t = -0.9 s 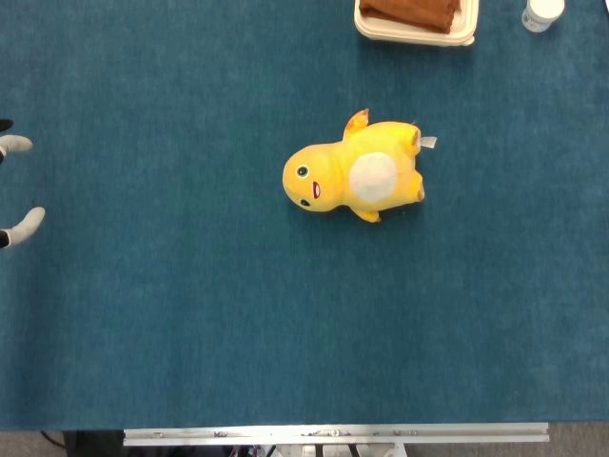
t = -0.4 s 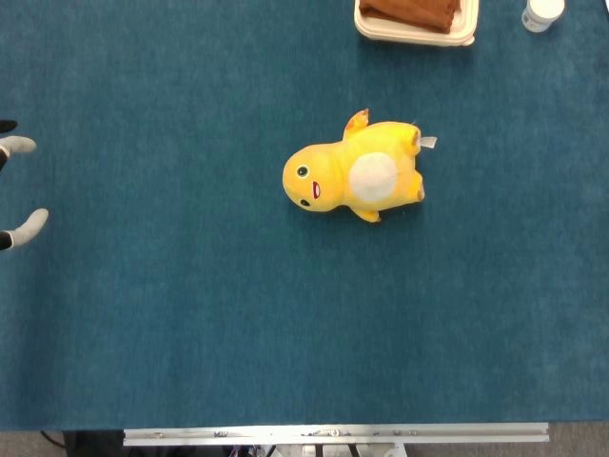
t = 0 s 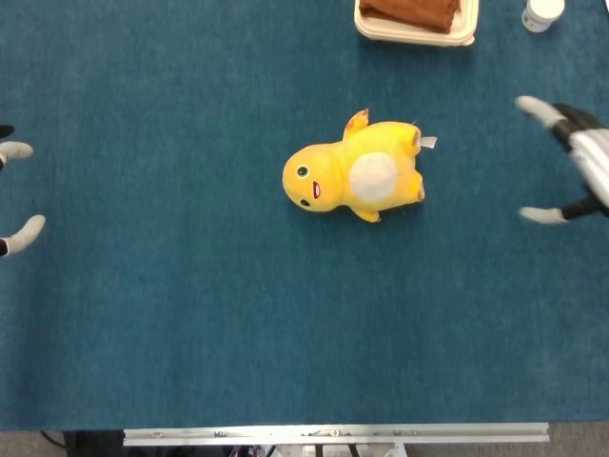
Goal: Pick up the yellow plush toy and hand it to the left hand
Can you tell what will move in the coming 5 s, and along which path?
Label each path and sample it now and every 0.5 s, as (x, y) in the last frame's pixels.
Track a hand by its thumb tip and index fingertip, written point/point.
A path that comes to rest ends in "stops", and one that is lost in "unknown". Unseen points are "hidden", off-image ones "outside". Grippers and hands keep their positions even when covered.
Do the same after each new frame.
yellow plush toy: (357, 171) (357, 171) (348, 171) (328, 145) (273, 140) (213, 141) (182, 142) (170, 146) (164, 150) (158, 154) (154, 157)
left robot hand: (42, 218)/(31, 150) (24, 223)/(10, 155) (13, 226)/(0, 159) (40, 210)/(20, 122) (83, 195)/(62, 89) (117, 189)/(98, 77) (145, 191)/(125, 78) (155, 183)/(131, 73) (152, 175)/(136, 94) (148, 172)/(140, 121) (144, 170)/(134, 124)
right robot hand: (521, 211)/(518, 101) (422, 195)/(404, 98) (386, 192)/(365, 128) (370, 173)/(353, 98) (320, 170)/(303, 92) (263, 172)/(245, 93) (228, 173)/(210, 93) (214, 175)/(196, 95) (209, 175)/(189, 96) (208, 178)/(183, 95) (208, 183)/(179, 94)

